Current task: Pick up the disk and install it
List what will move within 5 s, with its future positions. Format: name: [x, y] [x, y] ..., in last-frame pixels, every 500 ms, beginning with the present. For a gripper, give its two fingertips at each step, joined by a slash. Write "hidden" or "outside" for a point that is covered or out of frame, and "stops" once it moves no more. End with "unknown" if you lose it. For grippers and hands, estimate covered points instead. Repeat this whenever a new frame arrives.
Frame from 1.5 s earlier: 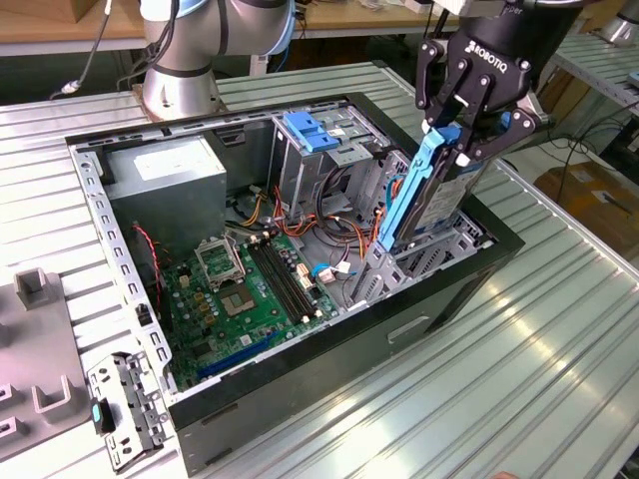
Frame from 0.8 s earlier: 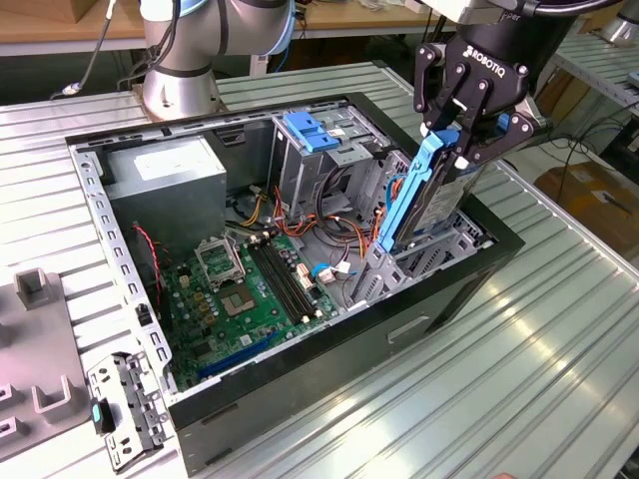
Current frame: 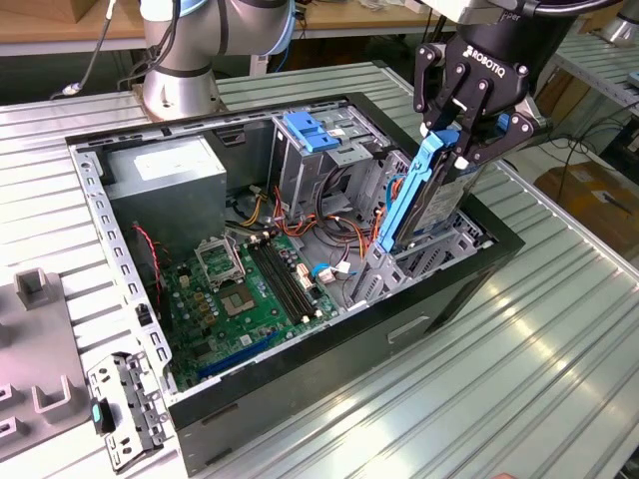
hard disk in blue caddy: [441, 186] [439, 189] [437, 192] [435, 195] [433, 198] [431, 202] [428, 207] [413, 237] [397, 266] stops
gripper: [427, 163]/[445, 180] [426, 164]/[444, 181] [424, 168]/[442, 185] [423, 171]/[440, 188] [420, 177]/[436, 194] [417, 182]/[433, 199] [415, 186]/[431, 203] [415, 186]/[431, 203] [410, 185]/[434, 210] [408, 196]/[426, 216] [411, 209]/[416, 214]

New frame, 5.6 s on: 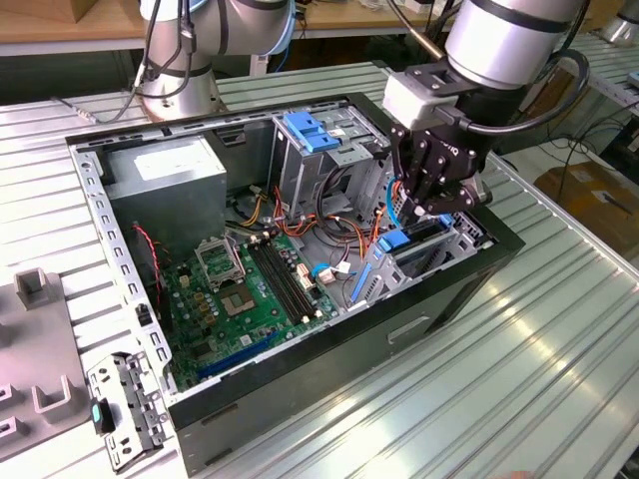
gripper: [408, 221]/[408, 222] [406, 225]/[406, 225] [406, 225]/[406, 225] [406, 225]/[406, 225] [407, 224]/[407, 225] [417, 221]/[417, 221] [424, 218]/[424, 218] [425, 217]/[425, 217] [426, 214]/[427, 215] [432, 212]/[433, 212] [438, 209]/[438, 209]

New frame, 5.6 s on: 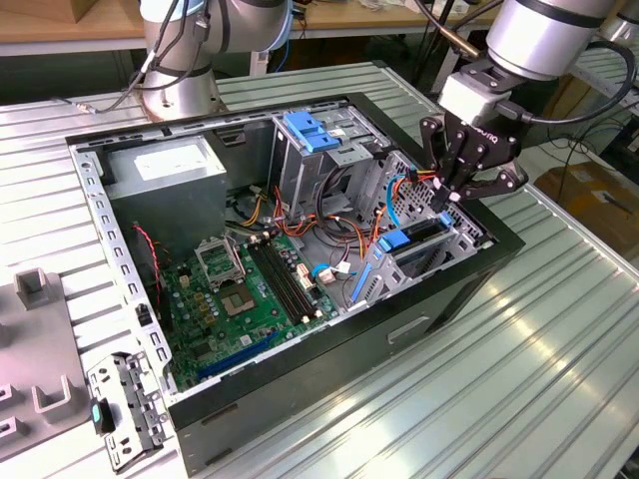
gripper: [439, 207]/[440, 207] [444, 203]/[444, 204] [448, 198]/[448, 199] [449, 197]/[450, 198] [452, 194]/[452, 194] [452, 192]/[453, 192] [454, 189]/[454, 190] [455, 188]/[455, 188] [455, 188]/[455, 188] [456, 186]/[456, 186] [456, 181]/[456, 181]

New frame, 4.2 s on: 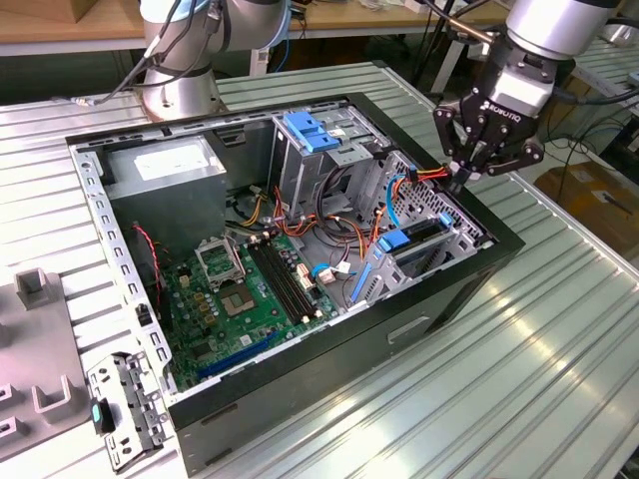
gripper: [456, 188]/[456, 188] [456, 184]/[457, 185] [456, 180]/[456, 181] [456, 180]/[456, 180] [456, 180]/[456, 180] [456, 180]/[456, 180] [456, 180]/[456, 180] [452, 175]/[452, 175] [450, 169]/[450, 169] [451, 166]/[451, 166] [450, 165]/[455, 166]

